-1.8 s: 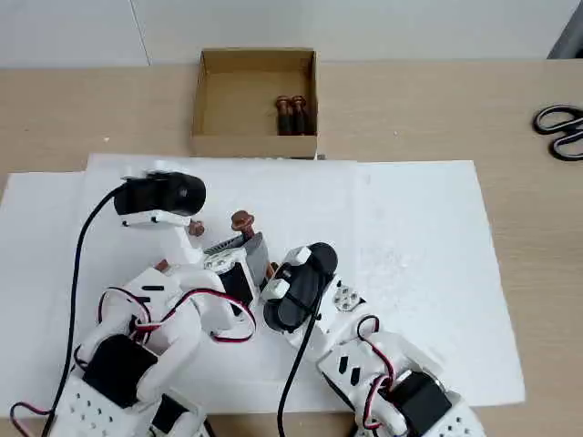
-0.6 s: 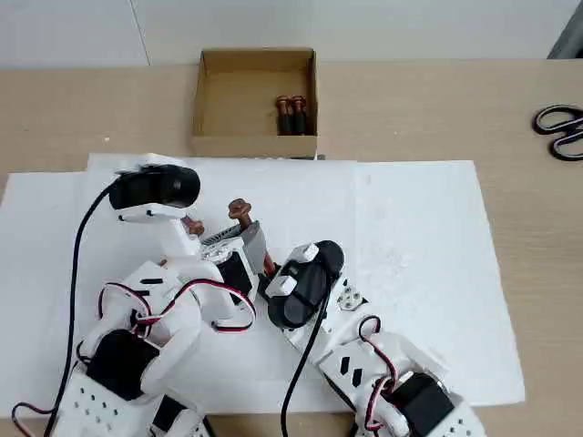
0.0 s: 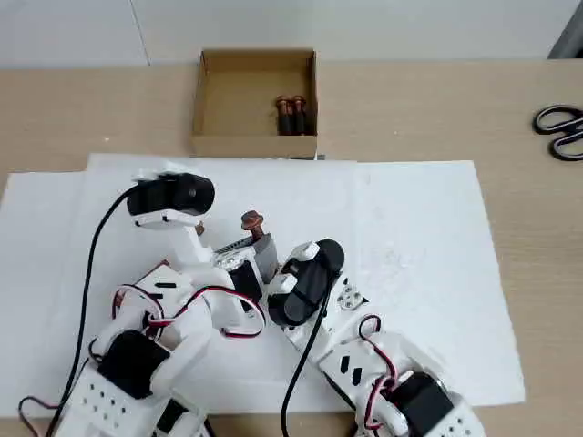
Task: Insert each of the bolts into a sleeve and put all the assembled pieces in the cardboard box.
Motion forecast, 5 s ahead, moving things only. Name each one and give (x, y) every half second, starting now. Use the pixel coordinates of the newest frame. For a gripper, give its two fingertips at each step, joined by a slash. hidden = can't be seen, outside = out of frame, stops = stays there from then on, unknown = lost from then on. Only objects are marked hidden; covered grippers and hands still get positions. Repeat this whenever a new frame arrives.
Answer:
copper bolt: (265, 249) (262, 261) (267, 266) (271, 272) (278, 274) (296, 252) (329, 200) hidden hidden hidden (244, 133)
black sleeve: (278, 280) (275, 281) (276, 280) (276, 279) (280, 277) (291, 269) hidden hidden hidden hidden hidden
left gripper: (252, 237)/(269, 234) (251, 253)/(268, 249) (239, 258)/(257, 256) (227, 264)/(246, 262) (205, 265)/(224, 264) (164, 259)/(179, 257) (186, 273)/(204, 271) stops
right gripper: (271, 283)/(284, 272) (268, 284)/(281, 273) (268, 283)/(282, 272) (268, 282)/(283, 271) (271, 279)/(286, 269) (290, 259)/(305, 249) (317, 200)/(332, 191) (292, 160)/(308, 152) (268, 119)/(283, 113) (248, 92)/(262, 86) (244, 120)/(256, 111)

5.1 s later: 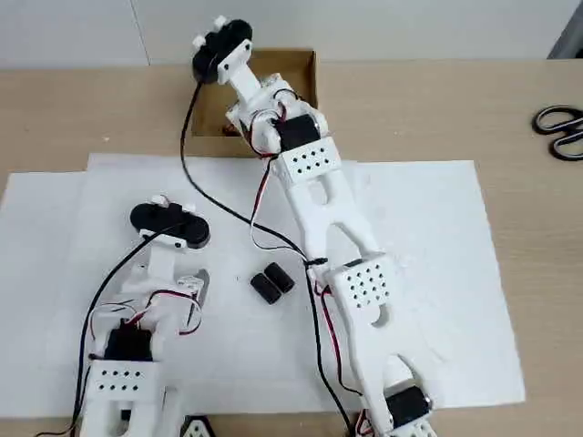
left gripper: (186, 271)/(204, 269) (173, 267)/(191, 265) (158, 263)/(177, 261) (135, 260)/(153, 257) (123, 262)/(144, 256) (111, 264)/(136, 256) (106, 265)/(132, 256) stops
right gripper: (243, 126)/(255, 117) (245, 141)/(262, 131) (253, 171)/(274, 160) (286, 258)/(304, 249) (277, 274)/(294, 264) (268, 290)/(283, 279) (261, 297)/(278, 284) (254, 298)/(277, 282) (259, 295)/(282, 276) (259, 297)/(282, 278) (261, 298)/(281, 281)

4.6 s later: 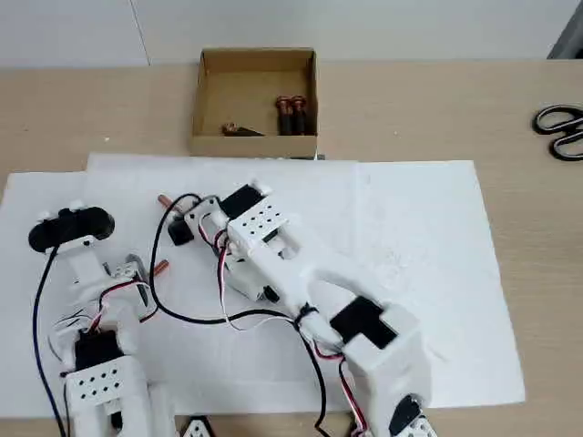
black sleeve: (267, 289) (269, 289) (271, 290) (292, 268) (323, 243) hidden hidden hidden hidden hidden hidden
left gripper: (106, 264)/(131, 255) (106, 264)/(131, 255) (106, 264)/(131, 255) (108, 262)/(134, 253) (105, 246)/(133, 238) (100, 235)/(130, 232) (110, 255)/(139, 265) (120, 269)/(147, 285) (126, 274)/(151, 287) (124, 273)/(144, 286) (117, 260)/(127, 270)
right gripper: (259, 298)/(281, 279) (261, 298)/(281, 282) (264, 299)/(280, 285) (285, 277)/(300, 265) (350, 239)/(366, 233) (411, 238)/(428, 239) (438, 277)/(454, 279) (454, 300)/(470, 304) stops

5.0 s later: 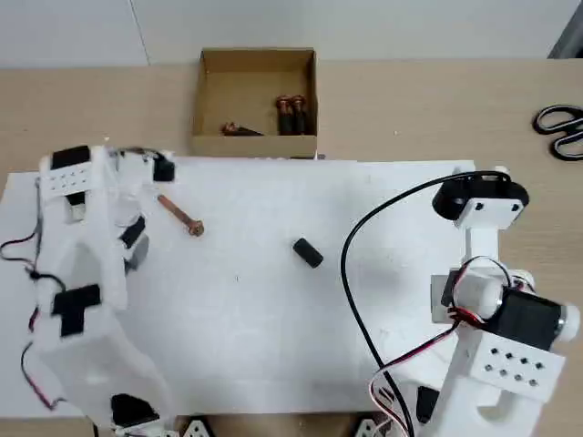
copper bolt: hidden hidden hidden (130, 230) hidden hidden hidden (125, 248) stops
left gripper: (117, 260)/(127, 270) (115, 248)/(122, 260) (114, 236)/(118, 249) (113, 224)/(113, 239) (116, 237)/(124, 253) (120, 249)/(135, 267) (108, 240)/(125, 257) (96, 224)/(107, 242) (110, 229)/(119, 249) (124, 236)/(133, 256) (128, 236)/(137, 256)
right gripper: (455, 301)/(471, 305) (454, 302)/(470, 305) (453, 302)/(469, 306) (452, 302)/(468, 306) (446, 298)/(462, 301) (439, 294)/(456, 296) (435, 291)/(452, 293) stops

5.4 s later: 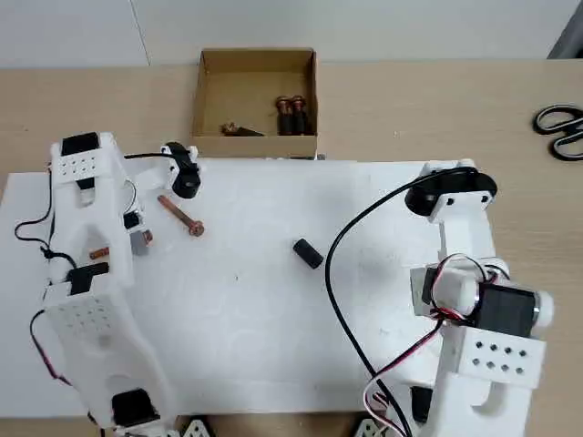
copper bolt: (121, 246) (121, 242) hidden (169, 204) (189, 193) (184, 237) (200, 244) (228, 246) (230, 247) (231, 248) (240, 254)
black sleeve: hidden hidden hidden (393, 249) hidden (336, 259) (295, 259) (268, 270) (265, 275) (261, 279) (262, 280)
left gripper: (129, 235)/(138, 255) (126, 219)/(133, 230) (122, 185)/(131, 193) (162, 198)/(176, 201) (171, 168)/(189, 168) (164, 214)/(183, 208) (181, 225)/(200, 220) (208, 229)/(227, 222) (209, 229)/(228, 222) (210, 229)/(229, 222) (220, 234)/(240, 229)
right gripper: (435, 291)/(452, 293) (435, 291)/(451, 293) (434, 290)/(450, 291) (385, 258)/(402, 251) (322, 258)/(338, 248) (328, 263)/(343, 254) (286, 264)/(302, 254) (256, 270)/(274, 257) (252, 275)/(270, 260) (248, 280)/(265, 264) (249, 280)/(266, 265)

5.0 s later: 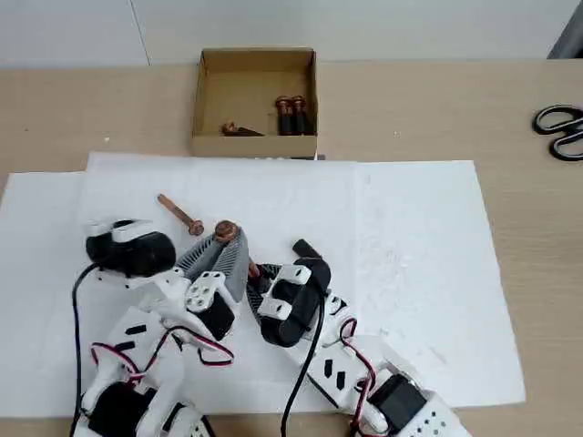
copper bolt: (240, 254) (249, 260) (261, 278) (256, 275) (255, 274) (264, 283) (287, 272) (311, 261) (312, 219) (296, 139) (264, 87)
black sleeve: (262, 280) (262, 280) (264, 281) (262, 280) (263, 281) (264, 283) (287, 272) (311, 262) (312, 221) (297, 141) (265, 89)
left gripper: (220, 234)/(240, 229) (229, 244)/(248, 241) (247, 268)/(265, 267) (240, 263)/(261, 263) (234, 254)/(260, 262) (230, 262)/(256, 270) (190, 262)/(215, 268) (150, 262)/(173, 265) (145, 263)/(169, 264) stops
right gripper: (249, 280)/(266, 265) (251, 282)/(267, 266) (251, 280)/(268, 264) (250, 280)/(267, 264) (250, 280)/(267, 264) (251, 280)/(268, 265) (274, 268)/(292, 257) (297, 256)/(316, 250) (299, 218)/(318, 213) (287, 146)/(305, 139) (258, 94)/(274, 87)

